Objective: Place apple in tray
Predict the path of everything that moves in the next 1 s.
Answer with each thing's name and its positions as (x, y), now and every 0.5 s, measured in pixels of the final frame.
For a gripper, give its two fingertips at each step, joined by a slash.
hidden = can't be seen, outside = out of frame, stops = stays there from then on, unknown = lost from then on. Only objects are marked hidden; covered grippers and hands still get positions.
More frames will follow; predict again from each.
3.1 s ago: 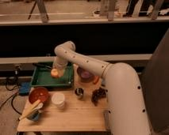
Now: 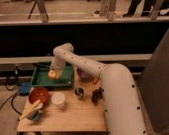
robot's right gripper: (55, 78)/(50, 71) (56, 79)/(49, 70) (58, 80)/(48, 68)

